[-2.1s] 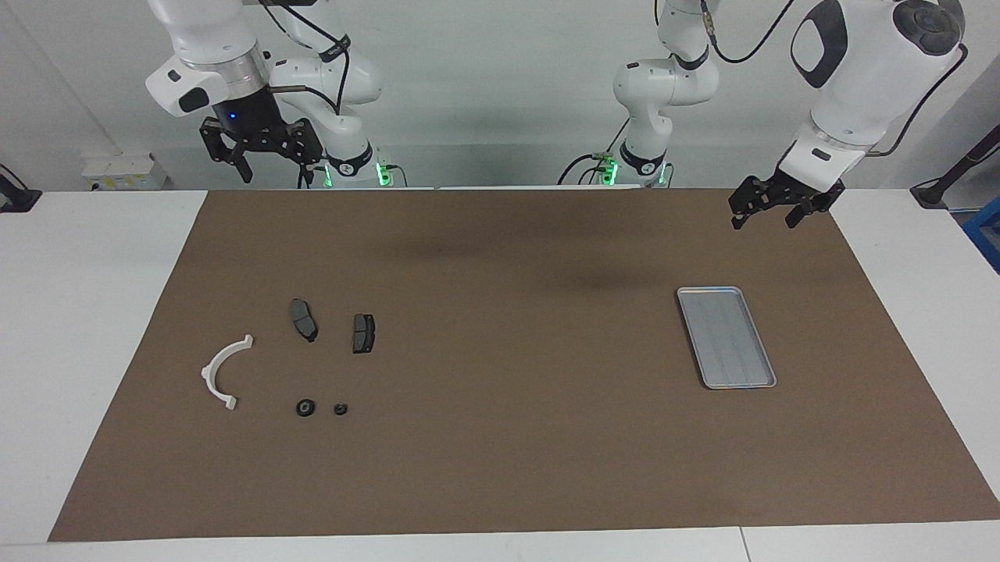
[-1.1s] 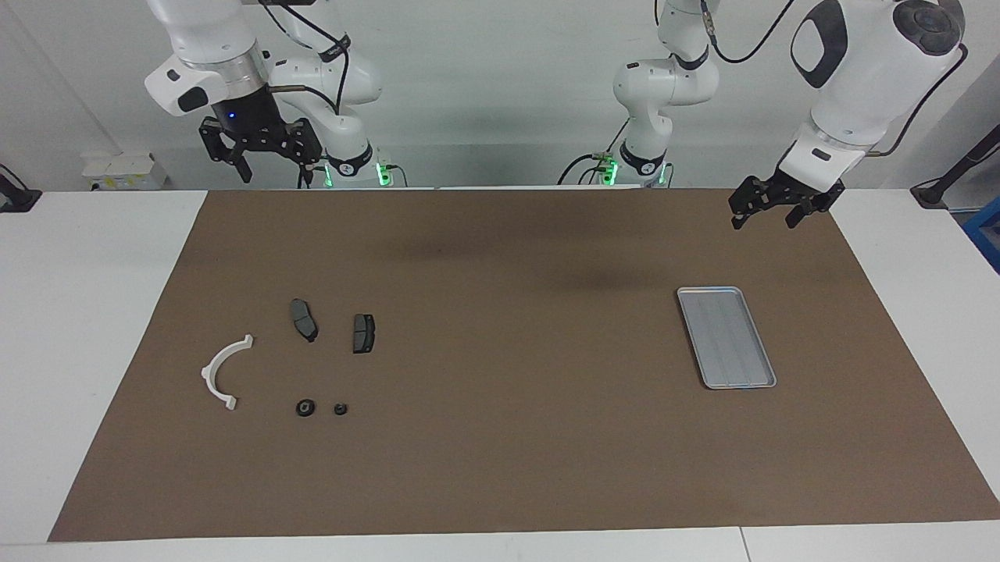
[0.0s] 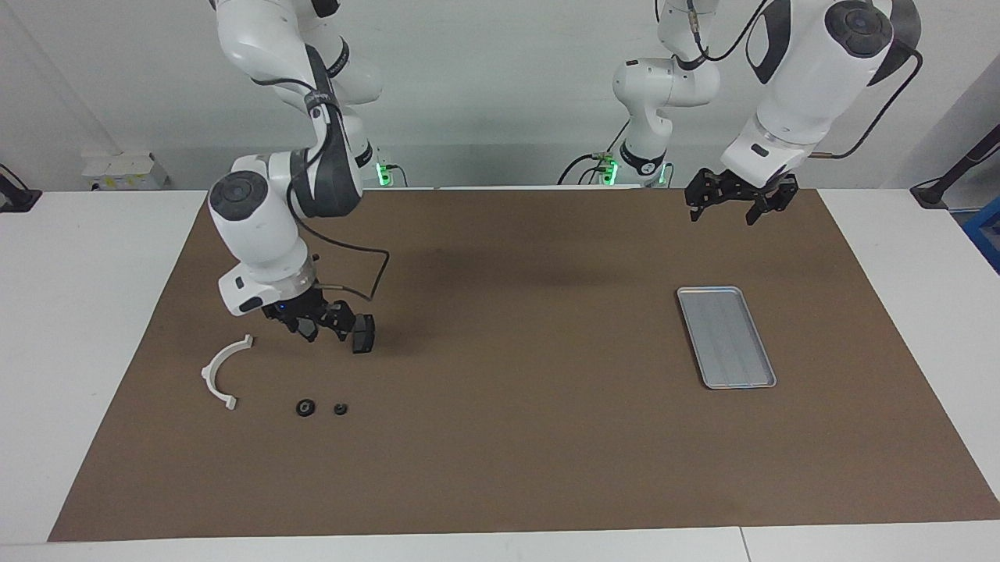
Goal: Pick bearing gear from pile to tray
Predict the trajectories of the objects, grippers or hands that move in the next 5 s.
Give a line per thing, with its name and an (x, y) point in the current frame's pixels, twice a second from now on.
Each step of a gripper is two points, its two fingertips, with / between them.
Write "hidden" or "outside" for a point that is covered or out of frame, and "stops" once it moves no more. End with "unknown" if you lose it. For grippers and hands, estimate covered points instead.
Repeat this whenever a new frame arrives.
small black bearing gear: (341, 409) (341, 409) (341, 409) (341, 409) (341, 409) (341, 409) (341, 409) (341, 402) (381, 323) (514, 275) (540, 303)
robot's left gripper: (698, 217)/(750, 220) (717, 217)/(769, 224) (720, 220)/(773, 227) (740, 226)/(793, 231) (750, 228)/(803, 229) (749, 230)/(802, 231) (756, 234)/(809, 234) (757, 235)/(809, 234) (751, 235)/(804, 235) (745, 236)/(797, 236) (740, 239)/(790, 238)
robot's right gripper: (297, 330)/(342, 338) (301, 354)/(346, 364) (316, 388)/(359, 399) (317, 404)/(359, 416) (318, 402)/(359, 416) (327, 404)/(356, 414) (339, 409)/(349, 412) (336, 402)/(346, 405) (362, 327)/(374, 330) (513, 262)/(523, 267) (533, 300)/(542, 306)

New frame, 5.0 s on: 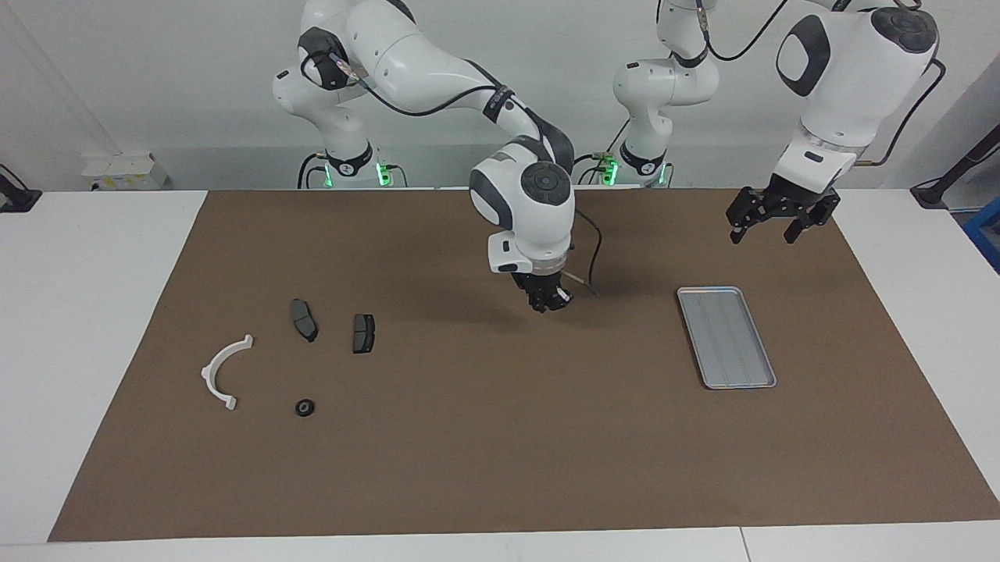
small black bearing gear: (541, 306) (528, 328) (525, 333) (525, 333) (525, 333) (525, 333) hidden hidden (525, 333) stops
robot's left gripper: (739, 239)/(789, 238) (740, 239)/(790, 238) (731, 246)/(781, 245) (689, 279)/(735, 271) (608, 328)/(652, 317) (540, 359)/(582, 347) (517, 354)/(558, 343) (519, 346)/(558, 335) (505, 336)/(544, 327) stops
robot's right gripper: (533, 304)/(542, 310) (521, 331)/(529, 337) (513, 324)/(530, 337) (457, 304)/(495, 331) (308, 334)/(359, 345) (259, 369)/(306, 381) (260, 393)/(306, 404) (282, 401)/(324, 413) (281, 403)/(323, 416) (285, 403)/(323, 415) (293, 408)/(309, 413)

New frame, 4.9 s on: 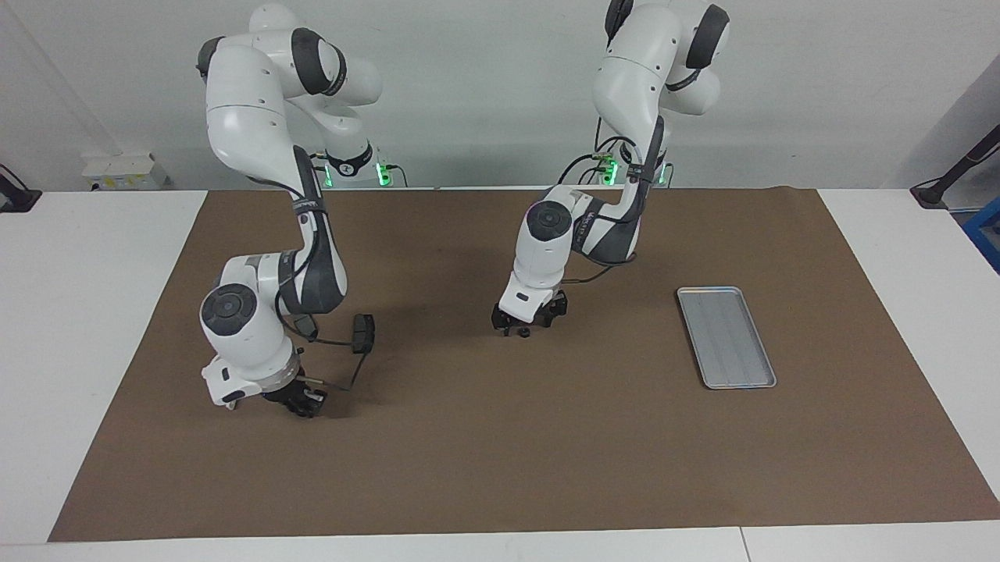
small black bearing gear: (525, 333) (525, 333) (533, 336) (566, 350) (714, 327) (791, 295) (745, 311) (727, 313) (712, 313) stops
large black bearing gear: (305, 407) (303, 402) (306, 364) (351, 296) (385, 276) (440, 274) (520, 299) (532, 326) stops
robot's left gripper: (506, 335)/(544, 326) (508, 334)/(540, 326) (517, 332)/(527, 329) (543, 345)/(552, 342) (737, 314)/(747, 311) (780, 294)/(790, 292) (739, 307)/(748, 306) (724, 310)/(733, 309) (706, 311)/(715, 310) (703, 310)/(711, 309) (696, 309)/(715, 306)
robot's right gripper: (292, 408)/(311, 414) (293, 405)/(308, 410) (286, 361)/(304, 365) (334, 288)/(352, 294) (362, 275)/(379, 283) (438, 266)/(452, 275) (512, 295)/(525, 304) (524, 328)/(536, 337) (520, 331)/(535, 342) (502, 329)/(533, 353) (456, 343)/(487, 371)

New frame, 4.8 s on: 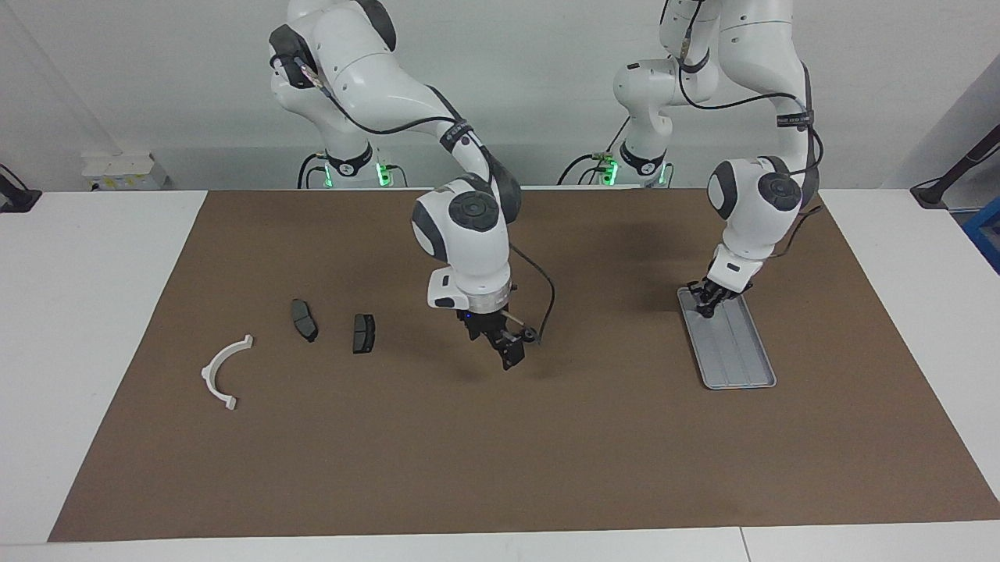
robot's left gripper: (702, 311)/(710, 310) (707, 303)/(744, 298) (607, 330)/(648, 325) (536, 354)/(576, 350) (526, 347)/(564, 342) (521, 342)/(558, 337) (516, 337)/(552, 332) (503, 330)/(540, 326) stops
robot's right gripper: (477, 339)/(507, 366) (422, 353)/(454, 380) (352, 359)/(394, 376) (305, 327)/(354, 335) (261, 257)/(318, 255) (245, 192)/(303, 189) (251, 189)/(307, 187) (248, 196)/(306, 195) stops

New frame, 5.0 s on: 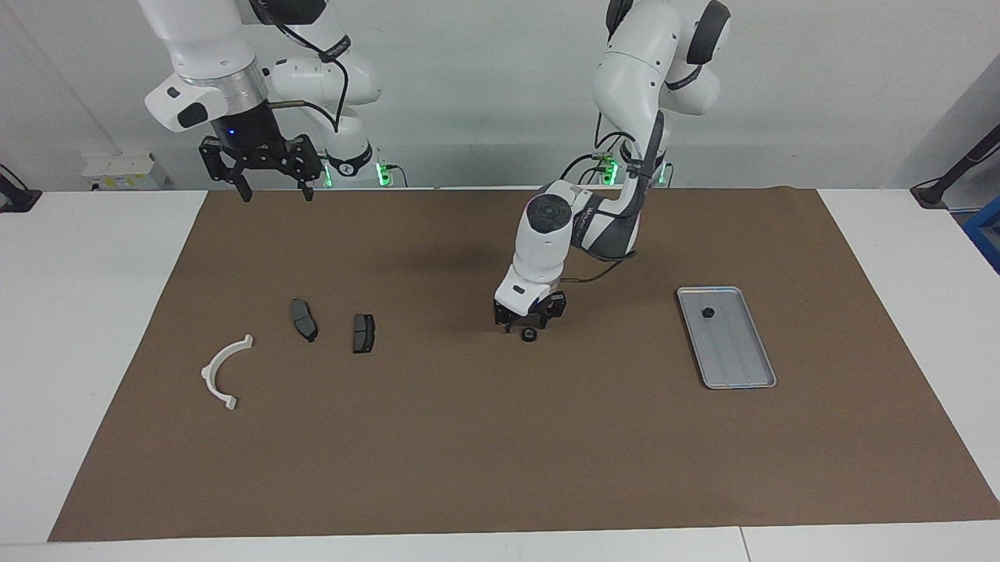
large black bearing gear: (530, 334) (530, 334) (530, 334) (539, 341) (638, 345) (748, 342) (759, 348) (730, 351) (721, 350) stops
robot's left gripper: (507, 332)/(540, 328) (510, 334)/(536, 331) (519, 335)/(533, 334) (523, 339)/(538, 337) (611, 354)/(626, 351) (761, 335)/(777, 332) (750, 347)/(765, 345) (720, 351)/(734, 349) (713, 349)/(727, 347) (708, 348)/(736, 345) (741, 345)/(782, 339)

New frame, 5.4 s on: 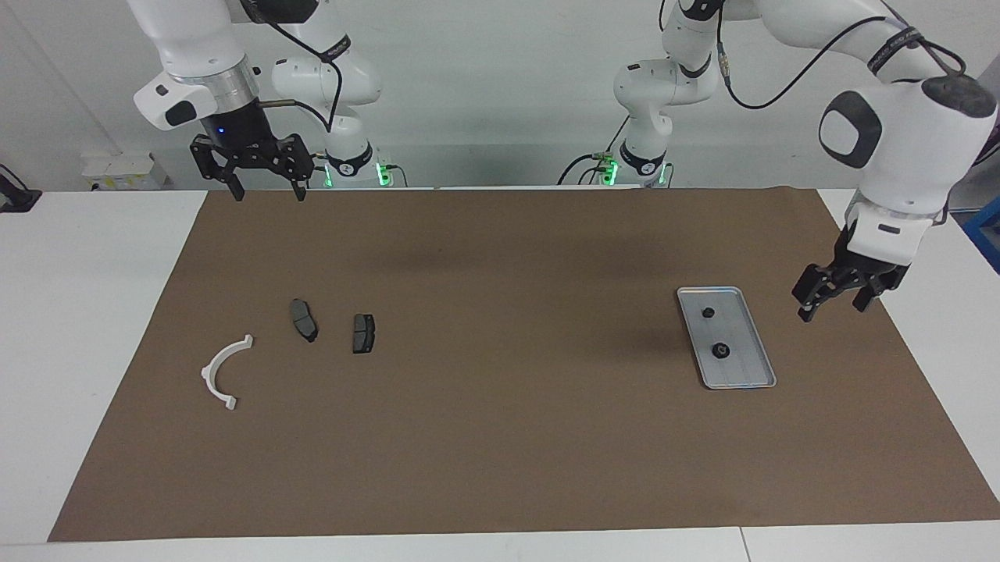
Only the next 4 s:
robot's left gripper: (811, 314)/(861, 305) (814, 226)/(865, 216) (724, 235)/(774, 232) (706, 241)/(758, 240) (717, 243)/(767, 241) (726, 246)/(774, 241) (746, 245)/(796, 241) (762, 229)/(814, 226) (756, 237)/(807, 234)

